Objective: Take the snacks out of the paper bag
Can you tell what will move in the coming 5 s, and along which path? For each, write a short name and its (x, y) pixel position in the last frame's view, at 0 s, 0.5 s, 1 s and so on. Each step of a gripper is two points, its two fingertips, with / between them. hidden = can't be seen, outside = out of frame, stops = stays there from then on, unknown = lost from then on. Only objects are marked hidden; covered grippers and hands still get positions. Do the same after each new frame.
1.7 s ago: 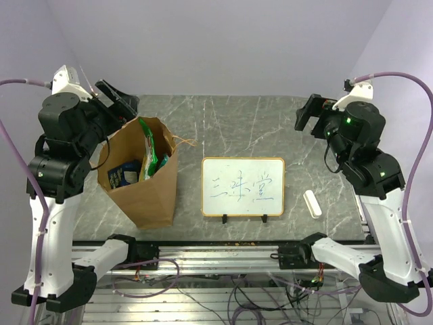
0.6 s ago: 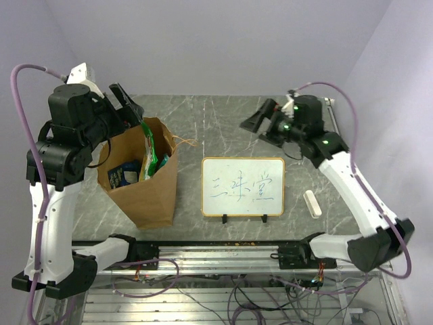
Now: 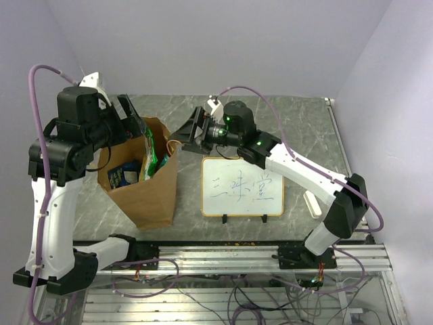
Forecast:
brown paper bag: (142, 172) (146, 172) (150, 172) (153, 172) (155, 172) (152, 163) (148, 151) (152, 155) (156, 159) stops
green Chuba chips bag: (148, 153) (153, 153) (158, 154) (162, 154) (164, 154) (163, 148) (161, 141) (165, 147) (172, 152) stops
dark blue Kettle chips bag: (125, 177) (127, 176) (129, 176) (131, 176) (132, 176) (130, 162) (127, 144) (135, 149) (143, 151) hidden hidden
robot's left gripper: (118, 131)/(146, 123) (113, 134)/(142, 126) (114, 135)/(142, 124) (96, 155)/(124, 141) (99, 161)/(114, 148) (104, 123)/(105, 122) (113, 101)/(114, 100) (143, 115)/(143, 115) (153, 115)/(153, 115) (159, 118)/(159, 118) (159, 120)/(159, 120)
robot's right gripper: (170, 138)/(181, 146) (173, 143)/(173, 143) (197, 132)/(197, 132) (201, 133)/(201, 133) (205, 133)/(205, 133) (205, 135)/(205, 135) (190, 139)/(190, 139) (211, 148)/(211, 148) (209, 123)/(222, 123) (188, 159)/(198, 163) (172, 159)/(180, 164)

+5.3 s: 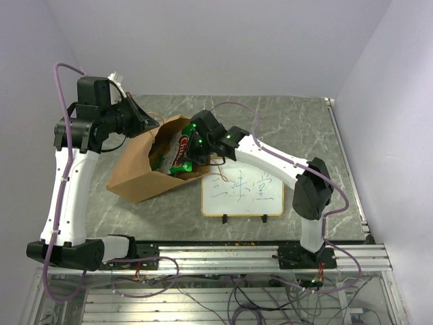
green Chuba chips bag: (173, 152) (178, 143) (212, 131) (249, 99) (222, 113) (242, 123) (244, 126) stops
robot's left gripper: (158, 123)/(159, 123) (148, 121)/(148, 120) (142, 119)/(142, 119) (139, 122)/(139, 122) (137, 123)/(138, 122) (137, 123)/(138, 123) (134, 126)/(135, 126) (138, 125)/(139, 124) (144, 126)/(145, 125) (143, 127)/(143, 126) (131, 128)/(131, 127)
robot's right gripper: (178, 162)/(178, 162) (173, 148)/(173, 148) (213, 103)/(213, 103) (247, 74)/(247, 74) (225, 100)/(225, 100) (265, 129)/(272, 133) (254, 117)/(268, 120) (172, 134)/(184, 137) (139, 140)/(152, 146) (147, 145)/(149, 146) (160, 139)/(160, 139)

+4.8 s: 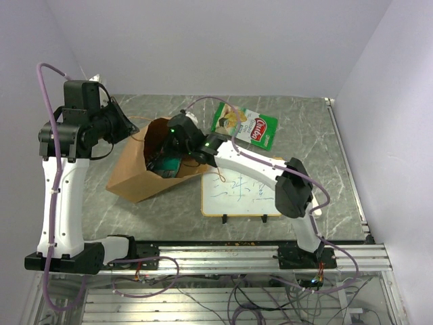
brown paper bag: (156, 160) (155, 160) (155, 161) (156, 163) (157, 168) (158, 168) stops
dark blue Kettle chips bag: (154, 160) (157, 153) (162, 153) (164, 158) (161, 165) (163, 166) (165, 169) (163, 169) (161, 167) (165, 168) (168, 169)
blue Burts bag with green lettering: hidden hidden hidden hidden hidden hidden hidden (175, 175) (175, 171) (193, 144) (229, 105)
teal snack packet: (167, 165) (169, 163) hidden hidden (175, 172) (175, 173) (176, 174) hidden hidden (175, 177) (175, 177)
robot's left gripper: (137, 128)/(137, 128) (128, 127)/(129, 127) (132, 128)/(133, 128) (135, 125)/(136, 125) (134, 125)/(134, 125) (134, 127)/(135, 127) (138, 131)/(138, 130) (138, 131)/(138, 130) (137, 135)/(138, 135) stops
robot's right gripper: (157, 149)/(157, 149) (160, 133)/(160, 133) (171, 119)/(171, 119) (157, 132)/(157, 132) (157, 140)/(159, 140) (159, 145)/(166, 146) (147, 153)/(165, 152) (167, 171)/(172, 170) (172, 166)/(172, 166) (188, 150)/(188, 150) (222, 102)/(222, 102)

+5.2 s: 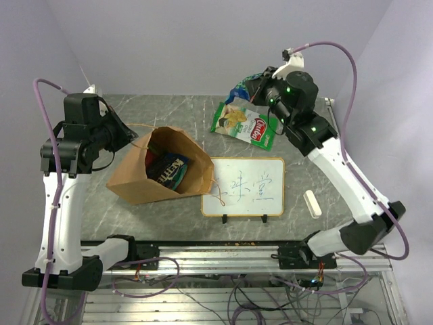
blue Burts bag with green lettering: (244, 89) (233, 106) (238, 119) (242, 119) (232, 117) (241, 126) (245, 127) stops
robot's left gripper: (136, 134)/(136, 134) (139, 137)/(140, 137) (143, 148)/(143, 147) (143, 146)/(144, 146) (142, 139)/(142, 138) (140, 140)/(141, 140) (141, 141)/(141, 141) (142, 143)/(143, 143) (145, 143)/(146, 142) (148, 142)/(148, 141) (150, 142)/(150, 142)
robot's right gripper: (246, 81)/(246, 81) (236, 94)/(236, 94) (245, 113)/(245, 113) (244, 106)/(244, 106) (236, 111)/(236, 111) (246, 132)/(247, 132) (250, 127)/(257, 132) (262, 120)/(276, 127) (210, 138)/(224, 143) (175, 168)/(190, 172) (170, 171)/(182, 176)

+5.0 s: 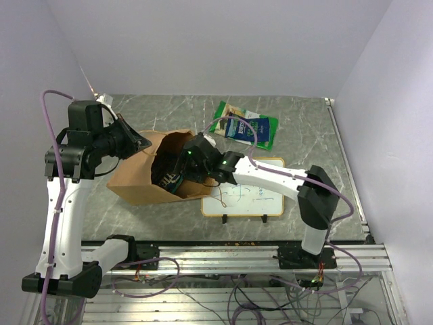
dark blue Kettle chips bag: (172, 173) (170, 172) (175, 163) (196, 142) (253, 100) (269, 125) (261, 133) (251, 133) (246, 133) stops
robot's left gripper: (150, 142)/(150, 142) (149, 143)/(149, 143) (139, 142)/(140, 141) (136, 141)/(137, 140) (136, 138)/(136, 138) (134, 135)/(134, 135) (131, 131)/(131, 131) (128, 134)/(129, 134) (128, 139)/(129, 139) (144, 145)/(144, 145) (153, 161)/(154, 161)
robot's right gripper: (170, 170)/(182, 176) (169, 169)/(169, 169) (170, 150)/(170, 150) (212, 113)/(212, 113) (258, 89)/(258, 89) (270, 114)/(270, 114) (251, 126)/(251, 126) (234, 120)/(239, 124) (227, 119)/(234, 126) (230, 110)/(239, 117) (210, 143)/(222, 144)

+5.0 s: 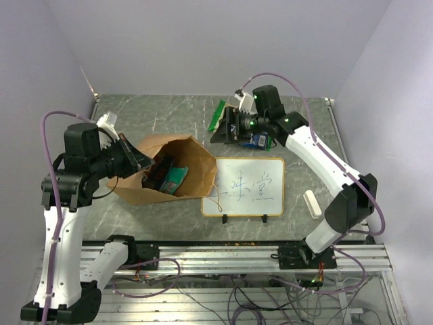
brown paper bag: (163, 171) (165, 176) (166, 180) (168, 184) (167, 184) (166, 183) (161, 180) stops
blue chips bag with red lettering: (159, 173) (161, 180) (159, 188) (161, 190) (162, 190) (162, 190) (159, 190) (158, 189) (168, 189) (188, 183) (203, 178)
teal snack packet: (174, 180) (173, 188) (169, 194) (171, 196) (171, 196) (171, 196) (168, 197) (165, 192) (163, 191) (165, 189) (168, 189)
robot's left gripper: (153, 160)/(153, 160) (157, 159)/(158, 159) (155, 158)/(155, 158) (156, 161)/(156, 161) (161, 158)/(162, 158) (165, 159)/(165, 159) (165, 156)/(165, 156) (164, 162)/(164, 162) (159, 171)/(159, 171) (159, 171)/(160, 171) (160, 163)/(160, 163)
robot's right gripper: (211, 141)/(222, 142) (186, 180)/(194, 176) (161, 210)/(165, 202) (174, 189)/(181, 182) (173, 184)/(183, 183) (167, 178)/(176, 181) (163, 179)/(174, 183) (165, 179)/(165, 179) (175, 175)/(175, 175) (190, 172)/(190, 172) (201, 173)/(201, 173)

